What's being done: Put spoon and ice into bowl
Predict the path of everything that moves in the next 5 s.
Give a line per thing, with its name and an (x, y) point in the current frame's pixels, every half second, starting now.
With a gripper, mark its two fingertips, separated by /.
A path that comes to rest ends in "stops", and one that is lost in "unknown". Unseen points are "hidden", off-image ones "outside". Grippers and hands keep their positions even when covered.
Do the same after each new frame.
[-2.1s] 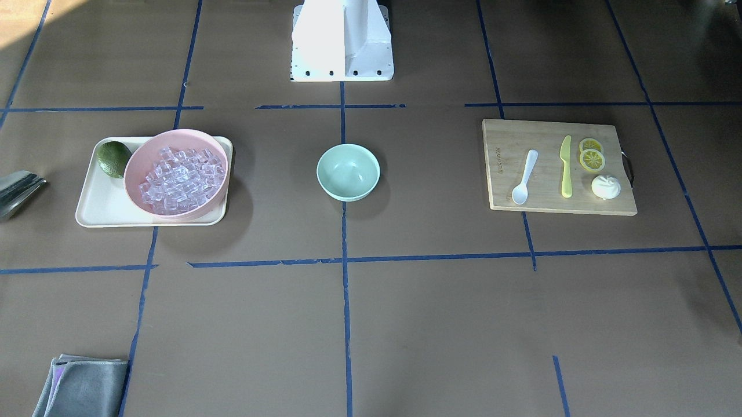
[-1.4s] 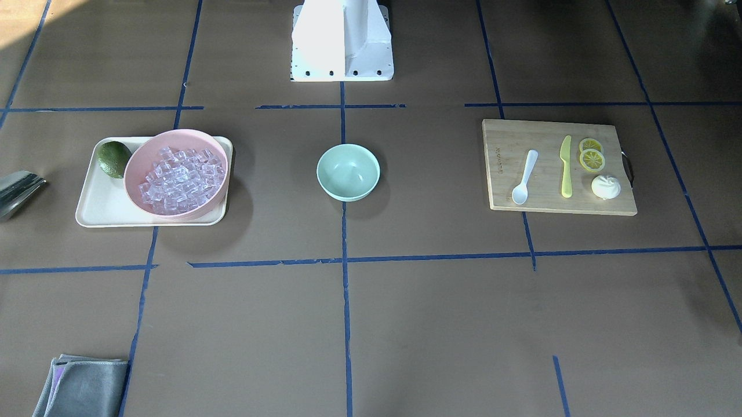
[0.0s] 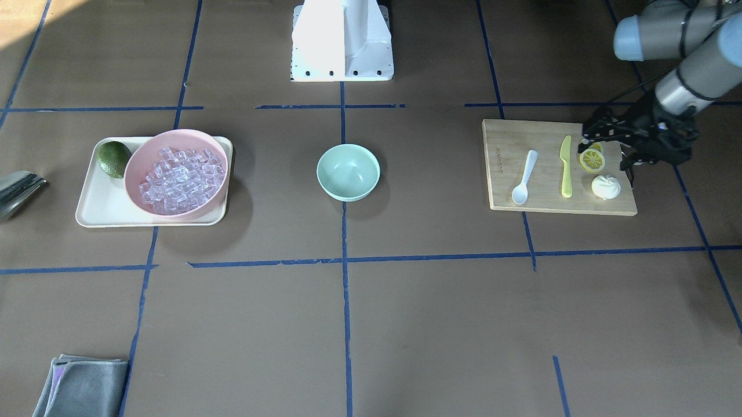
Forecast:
white plastic spoon: (524, 180) (524, 180) (524, 180) (524, 180) (523, 180) (523, 180) (471, 166) (415, 152) (375, 148) (358, 157) (344, 166)
robot's left gripper: (622, 168)/(583, 152) (570, 172)/(534, 155) (547, 175)/(515, 159) (543, 182)/(512, 167) (539, 184)/(515, 172) (528, 180)/(522, 177) (486, 178)/(480, 176) (404, 150)/(398, 149) (365, 142)/(358, 142) (354, 150)/(347, 150) (358, 146)/(337, 144)

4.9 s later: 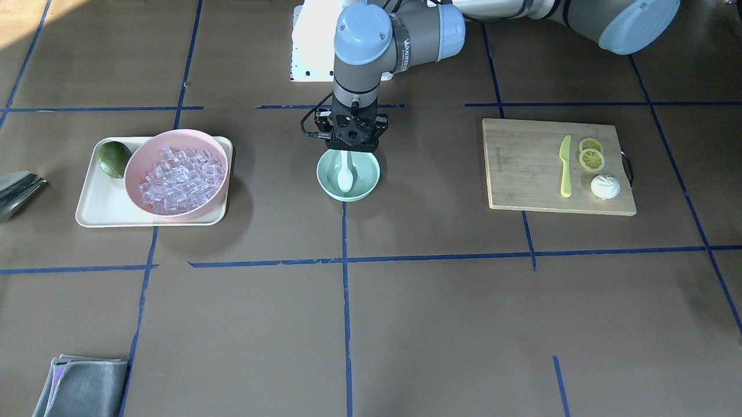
clear ice cube: (202, 166) (202, 166) (202, 166) (202, 166) (202, 166) (209, 162) (217, 158) (226, 154) (300, 148) (336, 151) (341, 163)
robot's left gripper: (357, 147)/(339, 145) (360, 140)/(336, 138) (390, 137)/(365, 134) (401, 140)/(376, 137) (403, 140)/(376, 137) (403, 139)/(376, 137) (404, 140)/(377, 137) (405, 137)/(377, 134) (422, 127)/(391, 123) (445, 121)/(401, 115) (446, 121)/(402, 115)
robot's right gripper: outside (32, 142)/outside (149, 152)/(104, 157) (197, 167)/(157, 171) (205, 167)/(167, 172) (202, 170)/(169, 174) (192, 173)/(181, 175) (230, 157)/(219, 159) (323, 142)/(313, 142) (353, 150)/(343, 149) (356, 156)/(335, 154)

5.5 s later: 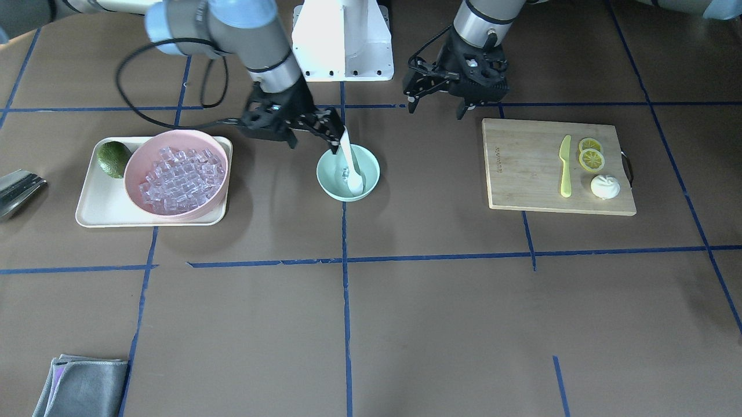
robot's left gripper: (455, 119)/(411, 113) (510, 127)/(467, 125) (598, 143)/(550, 138) (713, 165)/(662, 155) outside/(733, 149) outside outside outside outside outside outside
robot's right gripper: (337, 151)/(298, 147) (168, 141)/(126, 137) (3, 129)/outside outside outside outside stops

